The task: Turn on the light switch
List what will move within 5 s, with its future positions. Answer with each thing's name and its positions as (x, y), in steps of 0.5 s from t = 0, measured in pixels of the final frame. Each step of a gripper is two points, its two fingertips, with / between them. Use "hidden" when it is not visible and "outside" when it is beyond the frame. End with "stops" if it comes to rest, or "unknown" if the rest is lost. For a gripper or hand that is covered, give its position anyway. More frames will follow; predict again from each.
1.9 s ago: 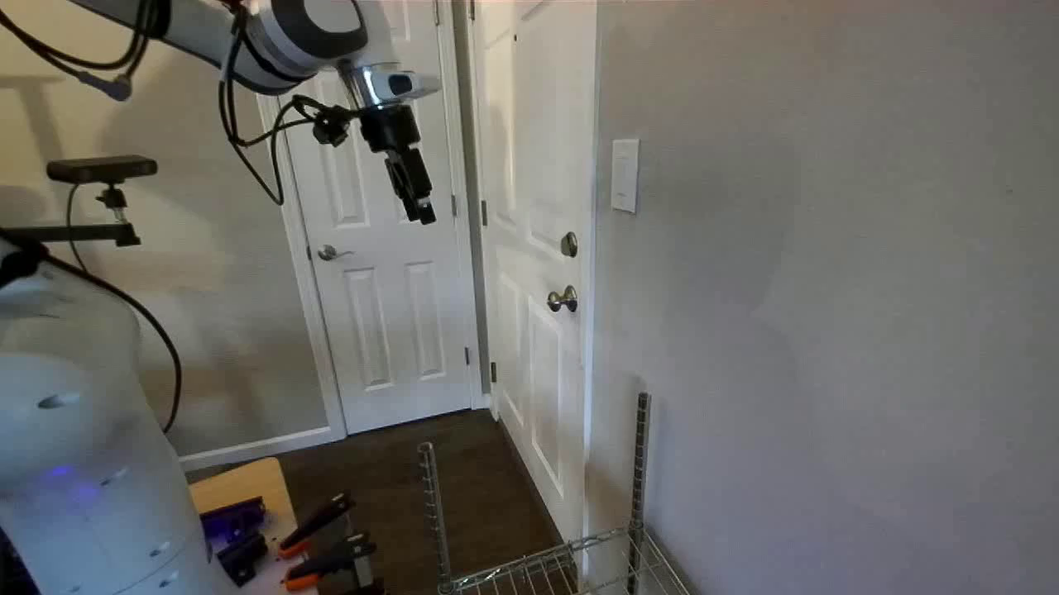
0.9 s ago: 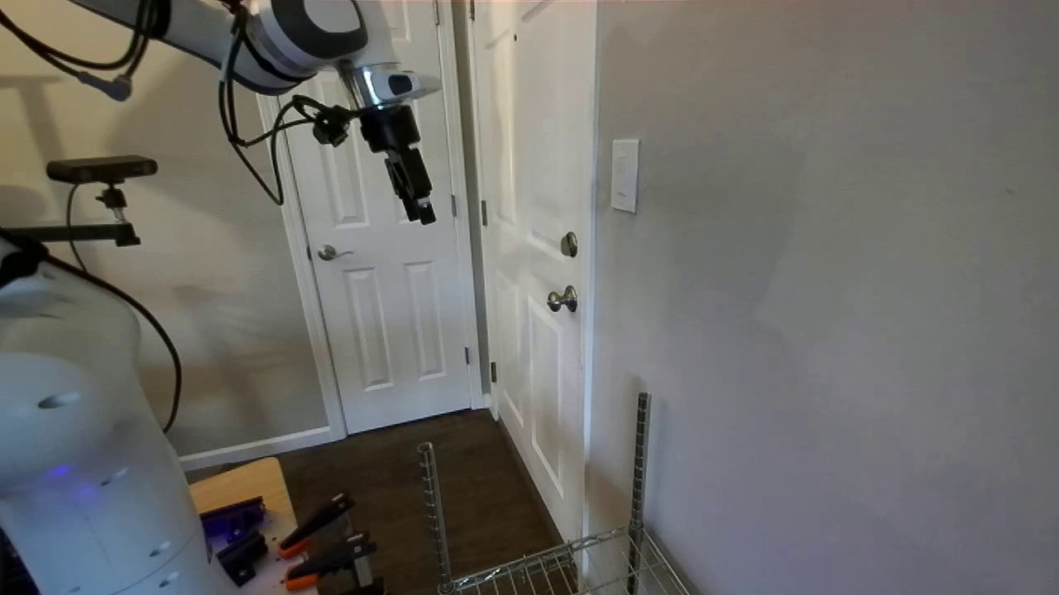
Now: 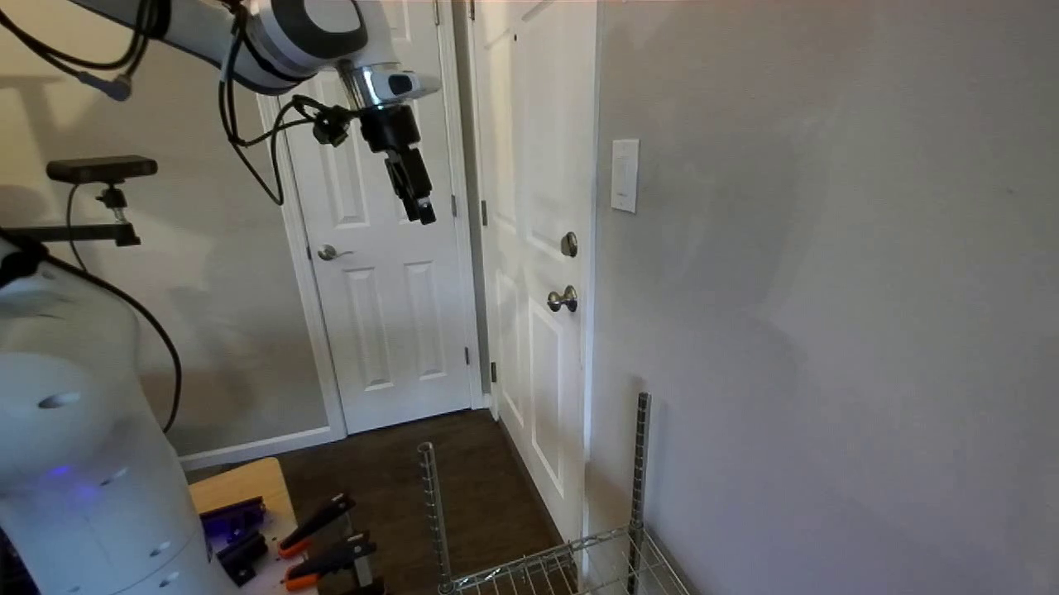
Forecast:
gripper: (429, 223)/(418, 220) (429, 223)/(418, 220) (429, 223)/(418, 220) (445, 217)/(433, 214) (500, 229)/(484, 221) (535, 232)/(517, 223) (556, 224)/(537, 217) (573, 215)/(554, 208) (590, 209)/(571, 202) stops

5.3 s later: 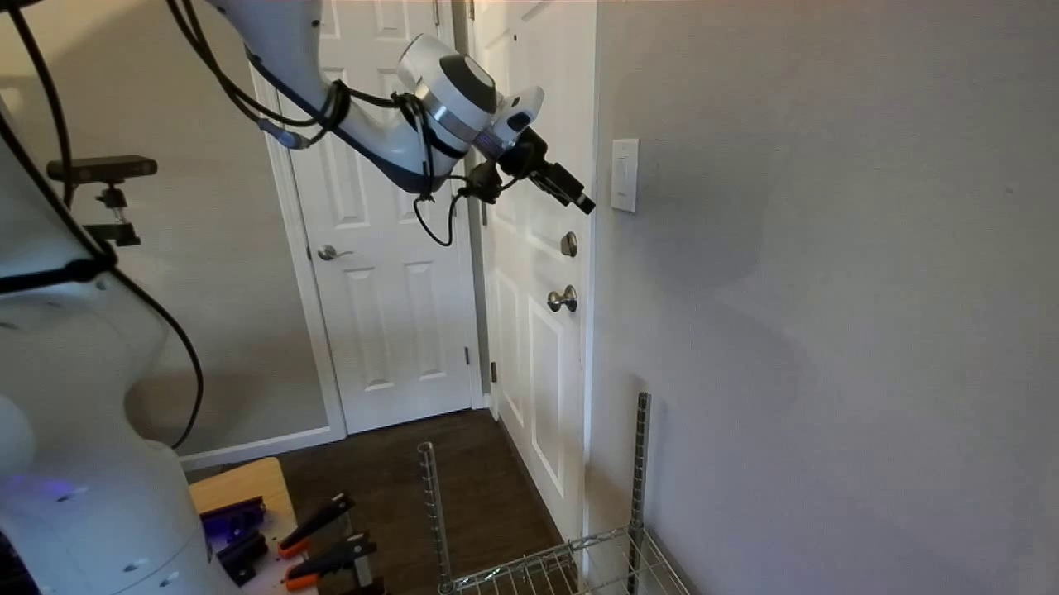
gripper: (591, 209)/(571, 202) (591, 209)/(571, 202) (591, 209)/(571, 202) (599, 207)/(578, 202) (621, 201)/(599, 198) (633, 179)/(610, 180) (636, 171)/(614, 174) (637, 169)/(616, 172) (643, 159)/(623, 163) (650, 166)/(630, 167) (612, 193)/(599, 187)

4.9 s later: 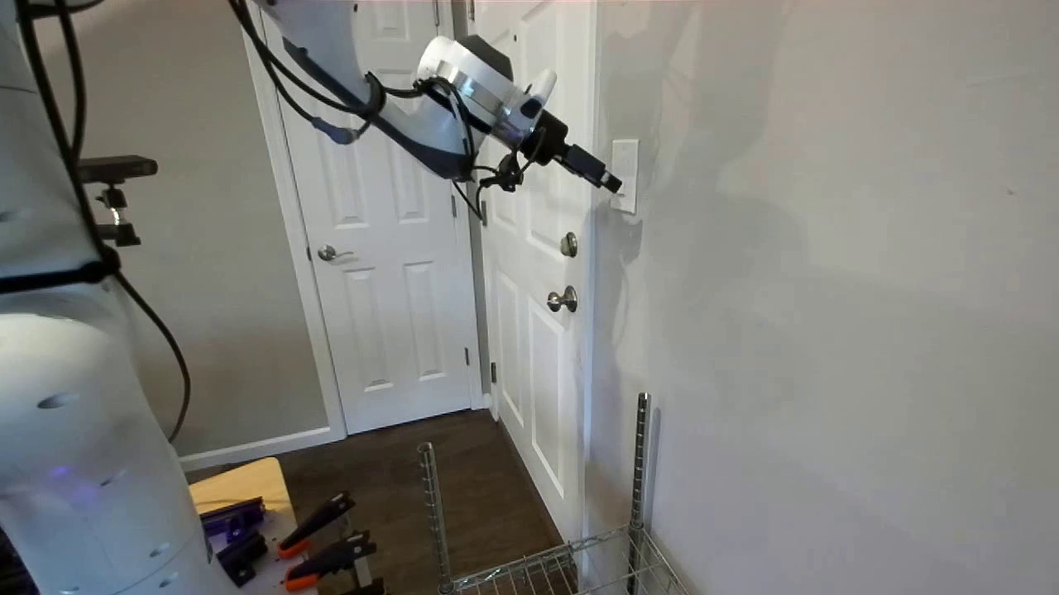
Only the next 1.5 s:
gripper: (618, 187)/(604, 182) (583, 209)/(572, 202) (568, 211)/(562, 204) (568, 217)/(563, 208)

